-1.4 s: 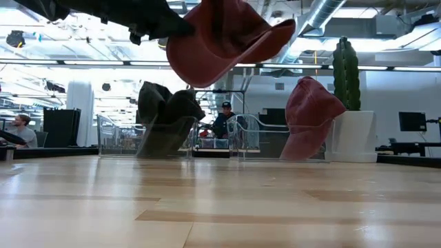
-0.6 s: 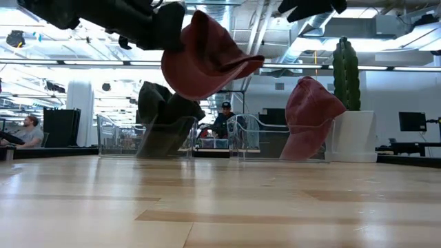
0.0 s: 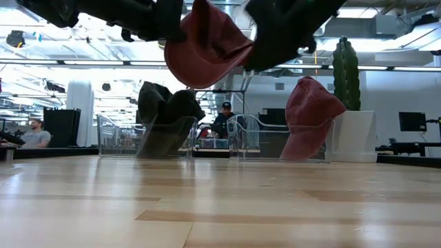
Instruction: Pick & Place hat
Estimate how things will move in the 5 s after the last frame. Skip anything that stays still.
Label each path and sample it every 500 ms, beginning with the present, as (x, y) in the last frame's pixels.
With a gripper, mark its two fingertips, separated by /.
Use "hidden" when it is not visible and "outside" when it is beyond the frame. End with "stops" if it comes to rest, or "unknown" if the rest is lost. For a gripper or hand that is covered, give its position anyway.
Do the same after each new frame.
red baseball cap: (207, 45) (210, 41) (214, 36) (214, 34) (212, 36) (210, 37) (208, 38) (210, 41) (214, 44) (218, 47) (243, 51)
robot's left gripper: (186, 34)/(187, 34) (186, 31)/(186, 31) (188, 23)/(189, 23) (190, 24)/(191, 24) (190, 24)/(190, 24) (190, 24)/(190, 24) (190, 24)/(190, 24) (192, 22)/(193, 21) (195, 24)/(201, 21) (194, 30)/(201, 26) (194, 32)/(201, 29)
robot's right gripper: (247, 69)/(258, 70) (208, 81)/(210, 83) (287, 54)/(286, 61) (245, 50)/(248, 57) (235, 49)/(239, 58) (230, 53)/(240, 67) (227, 52)/(231, 58) (230, 60)/(230, 60) (229, 63)/(229, 63) (232, 74)/(232, 74) (257, 71)/(257, 71)

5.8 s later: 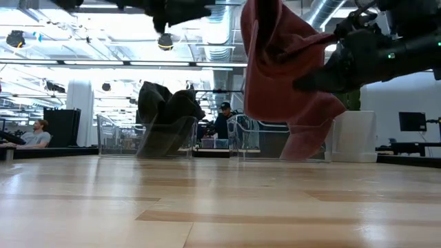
red baseball cap: (280, 63) (280, 70) (270, 73) (265, 74) (262, 76) (262, 80) (255, 74) stops
robot's left gripper: (211, 10)/outside outside (241, 20)/(246, 7) (247, 20)/(252, 5) (245, 33)/(251, 19) (245, 35)/(251, 23) (245, 36)/(251, 24) (238, 45)/(245, 35) (232, 51)/(239, 42) (231, 52)/(238, 43) (235, 46)/(235, 46)
robot's right gripper: (293, 84)/(293, 84) (293, 93)/(293, 93) (283, 88)/(283, 88) (283, 96)/(283, 96) (281, 95)/(281, 95) (282, 100)/(282, 100) (275, 90)/(275, 90) (277, 90)/(277, 90) (279, 89)/(279, 89) stops

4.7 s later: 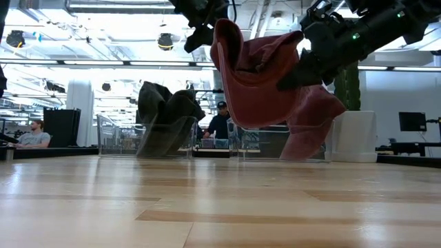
red baseball cap: (256, 74) (256, 75) (244, 92) (250, 72) (261, 43) (267, 58) (271, 72) (269, 84) (274, 93) (282, 98) (286, 104)
robot's left gripper: (232, 51)/(237, 44) (236, 44)/(236, 43) (237, 41)/(237, 41) (232, 25)/(233, 25) outside (262, 17)/(263, 17) (257, 27)/(258, 26) (259, 51)/(259, 51) (266, 55)/(267, 54) (273, 51)/(274, 50) (279, 62)/(280, 61)
robot's right gripper: (278, 86)/(278, 86) (278, 86)/(278, 86) (278, 89)/(281, 91) (293, 67)/(294, 72) (332, 14)/(327, 23) (348, 1)/(341, 11) (350, 7)/(343, 17) stops

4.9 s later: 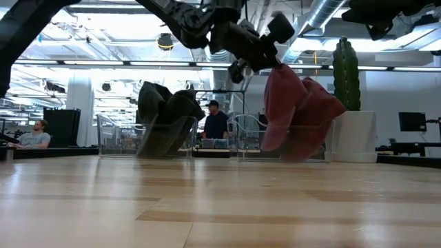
red baseball cap: (285, 105) (291, 102) (295, 115) stops
robot's left gripper: (278, 61)/(279, 60) (278, 57)/(279, 56) (285, 71)/(285, 70) (292, 70)/(292, 69) (294, 70)/(296, 68) (294, 75)/(301, 69) (288, 65)/(295, 59) (266, 42)/(272, 36) outside (138, 34)/(134, 23) (125, 57)/(118, 46)
robot's right gripper: (349, 7)/(343, 17) (347, 9)/(341, 19) (346, 9)/(341, 19) (346, 9)/(341, 18) (346, 9)/(341, 19) (347, 9)/(341, 19) (347, 11)/(341, 20) (347, 12)/(342, 22) (347, 12)/(342, 21) outside/(356, 8) outside

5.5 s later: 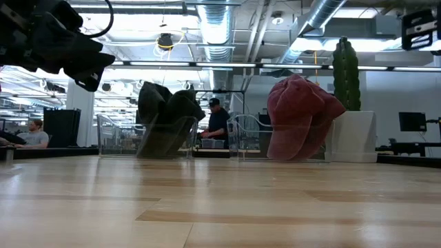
robot's left gripper: (112, 59)/(101, 49) (115, 60)/(104, 50) (115, 59)/(105, 49) (109, 11)/outside (107, 3)/outside stops

